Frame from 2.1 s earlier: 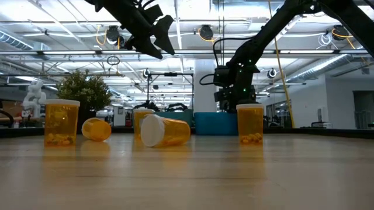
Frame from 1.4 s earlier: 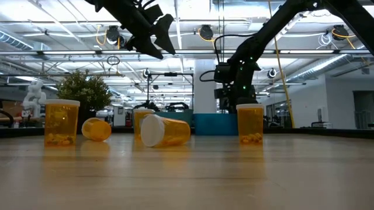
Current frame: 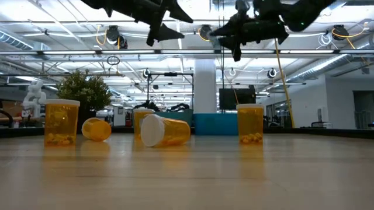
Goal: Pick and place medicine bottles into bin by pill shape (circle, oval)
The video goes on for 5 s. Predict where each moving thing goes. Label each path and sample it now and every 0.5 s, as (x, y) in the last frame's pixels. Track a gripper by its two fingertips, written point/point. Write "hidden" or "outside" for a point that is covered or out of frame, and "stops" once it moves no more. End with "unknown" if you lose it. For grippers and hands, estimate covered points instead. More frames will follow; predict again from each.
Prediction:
small translucent blue bottle: (214, 40) (212, 15) (210, 10) (209, 8) (209, 8) (209, 8) (209, 9) (209, 10) (209, 10) (209, 10) (212, 19)
robot's left gripper: (185, 36)/(194, 22) (201, 29)/(207, 11) (207, 18)/(210, 0) (211, 20)/(213, 8) (211, 19)/(213, 10) (211, 19)/(213, 12) (210, 21)/(212, 14) (210, 21)/(212, 16) (210, 21)/(212, 16) (210, 22)/(212, 16) (207, 33)/(211, 26)
robot's right gripper: (210, 36)/(210, 41) (209, 5)/(208, 11) (208, 2)/(206, 8) outside/(205, 5) outside/(205, 6) outside/(205, 8) outside/(219, 18) outside/(217, 2) outside/(206, 5) outside/(207, 7) (208, 0)/(208, 8)

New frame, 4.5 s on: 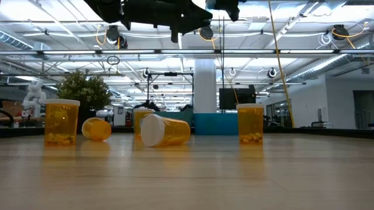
small translucent blue bottle: (209, 10) (212, 19) (217, 41) (227, 86) (234, 102) (232, 115) hidden hidden hidden hidden hidden
robot's left gripper: (210, 22)/(212, 16) (207, 33)/(211, 26) (205, 46)/(213, 32) (201, 39)/(209, 23) (200, 39)/(208, 22) (199, 39)/(208, 22) (199, 40)/(207, 24) (199, 41)/(207, 25) (198, 41)/(207, 26) (190, 53)/(200, 38) (137, 84)/(151, 72)
robot's right gripper: outside/(207, 7) (208, 0)/(208, 8) (214, 31)/(215, 35) (224, 76)/(226, 79) (230, 93)/(232, 95) (229, 107)/(231, 108) (230, 115)/(232, 116) (231, 115)/(233, 116) (230, 115)/(233, 116) (229, 107)/(232, 108) (237, 78)/(240, 81)

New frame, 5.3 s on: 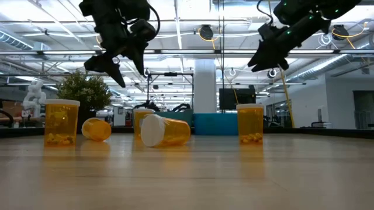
amber pill bottle with label: (144, 124) (144, 124) (144, 124) (144, 124) (148, 123) (149, 122) (153, 111) (161, 86) (151, 86) (147, 99) (153, 109)
robot's left gripper: (125, 87)/(142, 76) (128, 83)/(147, 72) (136, 91)/(156, 87) (132, 104)/(156, 103) (137, 113)/(155, 112) (142, 113)/(156, 112) (147, 105)/(161, 102) (154, 80)/(166, 76) (145, 81)/(155, 78) (141, 94)/(149, 92) (148, 102)/(156, 101)
robot's right gripper: (247, 65)/(251, 70) (252, 63)/(256, 68) (254, 65)/(258, 70) (254, 66)/(258, 71) (254, 64)/(257, 69) (252, 61)/(255, 67) (252, 61)/(255, 66) (252, 61)/(255, 66) (251, 60)/(255, 65) (245, 52)/(248, 59) (243, 50)/(247, 58)

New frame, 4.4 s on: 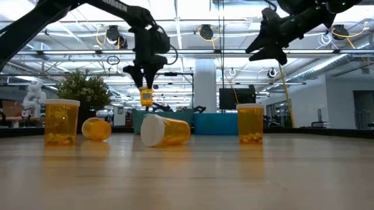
amber pill bottle with label: (146, 97) (153, 107) (151, 116) (151, 118) hidden hidden hidden hidden hidden hidden hidden
robot's left gripper: (141, 91)/(149, 89) (148, 100)/(155, 99) (147, 110)/(155, 110) (149, 111)/(157, 110) (146, 114)/(154, 114) (145, 110)/(155, 111) (148, 85)/(159, 84) (151, 51)/(161, 45) (144, 37)/(152, 28) (134, 46)/(140, 34) (139, 43)/(144, 30)
robot's right gripper: (246, 52)/(249, 59) (244, 51)/(247, 58) (242, 49)/(246, 56) (242, 49)/(246, 56) (242, 49)/(246, 56) (242, 48)/(245, 55) (244, 40)/(246, 48) (240, 24)/(244, 32) (232, 35)/(244, 52) (244, 64)/(272, 75) (237, 94)/(266, 100)

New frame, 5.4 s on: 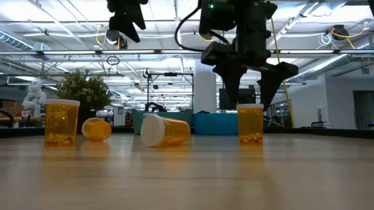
amber pill bottle with white cap: (250, 124) (250, 124) (250, 124) (227, 105) (205, 87) (199, 70) (192, 54) (185, 77) (182, 93) (181, 99) (177, 87)
robot's left gripper: (139, 43)/(144, 31) (139, 44)/(144, 33) (139, 44)/(144, 33) (139, 46)/(143, 36) (123, 54)/(129, 46) (118, 60)/(127, 53) (110, 72)/(121, 66) (111, 71)/(123, 65) (124, 69)/(134, 63) (138, 78)/(145, 73) (168, 63)/(172, 60)
robot's right gripper: (238, 105)/(266, 110) (241, 105)/(262, 109) (237, 111)/(261, 116) (241, 110)/(260, 114) (201, 76)/(216, 86) (191, 49)/(200, 60) (193, 42)/(200, 52) (184, 66)/(191, 75) (182, 89)/(189, 94) (181, 92)/(188, 97) (176, 75)/(183, 85)

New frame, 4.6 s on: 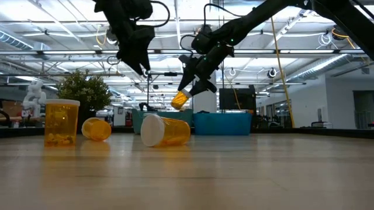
amber pill bottle with white cap: (181, 100) (176, 84) (172, 73) (170, 69) (167, 58) (169, 8) hidden hidden hidden (176, 86) hidden
robot's left gripper: (143, 75)/(150, 71) (171, 66)/(176, 63) (173, 77)/(176, 77) (171, 75)/(174, 75) (168, 65)/(172, 64) (174, 15)/(178, 5) outside outside outside (185, 5)/outside (159, 49)/(165, 37)
robot's right gripper: (181, 91)/(188, 97) (175, 72)/(182, 83) (174, 64)/(179, 76) (173, 59)/(178, 72) (182, 47)/(187, 65) (186, 14)/(186, 33) outside/(174, 8) outside/(174, 7) outside/(174, 7) outside/(175, 10) (189, 10)/(188, 24)

